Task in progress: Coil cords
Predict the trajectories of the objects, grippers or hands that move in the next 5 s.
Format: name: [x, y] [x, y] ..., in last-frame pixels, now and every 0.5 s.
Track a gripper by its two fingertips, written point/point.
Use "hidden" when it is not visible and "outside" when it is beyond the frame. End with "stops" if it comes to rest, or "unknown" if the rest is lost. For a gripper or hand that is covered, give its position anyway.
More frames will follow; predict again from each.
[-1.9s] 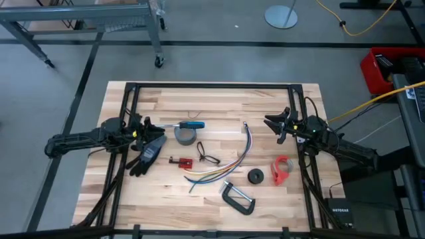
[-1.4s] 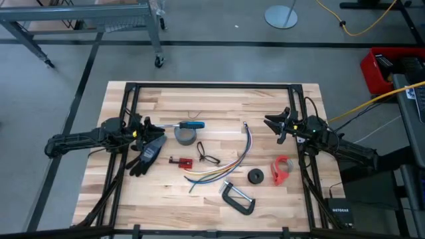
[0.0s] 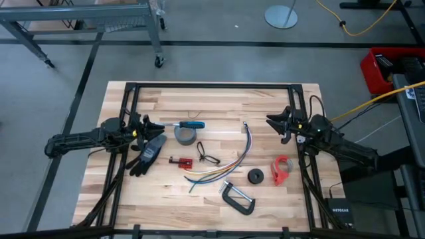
robot's left gripper: [165, 128]/[165, 131] [165, 138]/[163, 140] [165, 139]/[163, 141] [166, 146]/[166, 147] [167, 149]/[167, 149] [169, 150]/[169, 150] [169, 146]/[169, 146] [168, 147]/[168, 147] [155, 143]/[155, 143] [157, 130]/[157, 130] [176, 136]/[176, 136]
robot's right gripper: [266, 121]/[267, 117] [267, 123]/[267, 118] [268, 129]/[267, 124] [268, 133]/[267, 128] [268, 133]/[267, 128] [268, 133]/[267, 128] [268, 133]/[267, 128] [267, 134]/[266, 129] [267, 134]/[266, 129] [268, 133]/[266, 129] [276, 136]/[273, 131]

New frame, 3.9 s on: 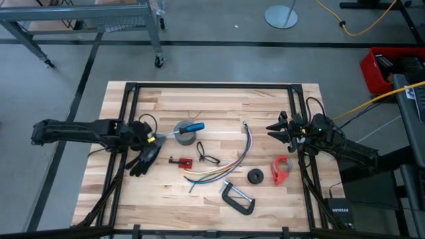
black spool of red wire: [256, 176] [256, 176] [256, 176] [256, 176] [256, 176] [256, 176] [255, 176] [254, 177] [253, 178] [251, 179] [247, 178]
robot's left gripper: [156, 145]/[156, 146] [155, 132]/[155, 132] [172, 134]/[172, 134] [179, 138]/[179, 138] stops
robot's right gripper: [267, 134]/[266, 129] [268, 133]/[266, 129] [275, 135]/[272, 130] [282, 134]/[278, 128] [267, 129]/[264, 124] [258, 145]/[256, 141] [263, 160]/[262, 156] [262, 169]/[263, 165] [260, 177]/[260, 173] [261, 182]/[261, 178] [254, 180]/[254, 176]

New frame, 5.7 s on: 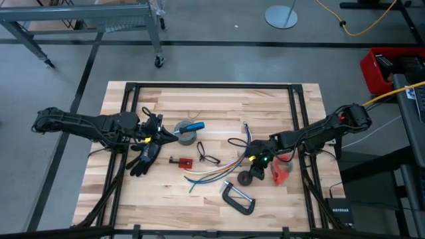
black spool of red wire: [245, 178] [243, 179] [241, 181] [227, 172] [209, 146] [204, 134] [206, 133] [206, 133] [206, 135] stops
robot's left gripper: [179, 139]/[179, 139] [179, 139]/[179, 139] [179, 139]/[179, 139] [179, 139]/[179, 139] [183, 137]/[183, 137] [191, 136]/[191, 137] [196, 135]/[196, 141] [199, 132]/[199, 137] [198, 135]/[198, 141] [198, 134]/[198, 140] [198, 136]/[198, 137]
robot's right gripper: [249, 177]/[250, 173] [247, 180]/[248, 177] [246, 182]/[246, 181] [233, 174]/[233, 174] [211, 149]/[211, 149] [213, 135]/[213, 134] [213, 136]/[213, 136] [213, 136]/[213, 136] [216, 138]/[216, 137] [212, 141]/[212, 141] [212, 141]/[212, 140]

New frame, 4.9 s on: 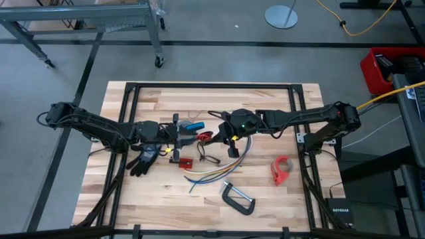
black spool of red wire: [205, 137] [205, 135] [206, 131] [206, 129] [206, 126] [206, 129] [205, 133] stops
robot's left gripper: [198, 135]/[198, 138] [198, 137]/[198, 137] [196, 137]/[197, 137] [195, 138]/[195, 139] [194, 136]/[195, 138] [194, 134]/[195, 137] [196, 137]/[196, 140] [195, 144]/[195, 147] stops
robot's right gripper: [212, 141]/[212, 140] [212, 138]/[212, 137] [212, 133]/[212, 132] [212, 130]/[212, 129] [211, 128]/[212, 128] [219, 141]/[219, 141] [216, 142]/[216, 142] [211, 139]/[211, 138] stops

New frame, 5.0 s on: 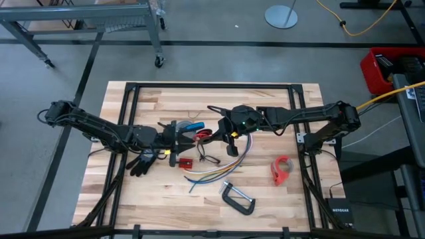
black spool of red wire: [205, 136] [205, 136] [205, 136] [206, 138] [209, 141] [212, 142] [214, 144] [212, 149] [209, 149] [206, 149] [204, 147]
robot's right gripper: [211, 139]/[211, 139] [211, 139]/[211, 139] [211, 139]/[211, 139] [212, 142]/[212, 141] [216, 144]/[216, 143] [217, 144]/[217, 144] [222, 149]/[222, 149] [218, 151]/[218, 150] [214, 152]/[214, 151] stops

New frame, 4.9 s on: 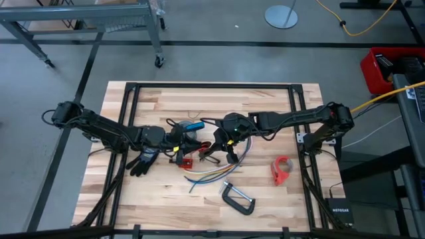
black spool of red wire: [205, 148] [204, 144] [204, 140] [203, 132] [202, 122] [201, 112] stops
robot's left gripper: [202, 144]/[202, 147] [202, 145]/[202, 145] [202, 141]/[202, 141] [196, 120]/[196, 120] [196, 113]/[196, 113] [195, 111]/[195, 111] [195, 111]/[195, 111] [195, 113]/[195, 113] stops
robot's right gripper: [211, 151]/[211, 151] [211, 152]/[210, 150] [212, 153]/[210, 146] [216, 146]/[215, 138] [207, 141]/[208, 134] [197, 135]/[199, 128] [193, 131]/[195, 124] [190, 130]/[193, 123] [190, 132]/[190, 131] [189, 136]/[190, 134] [190, 135]/[191, 131]

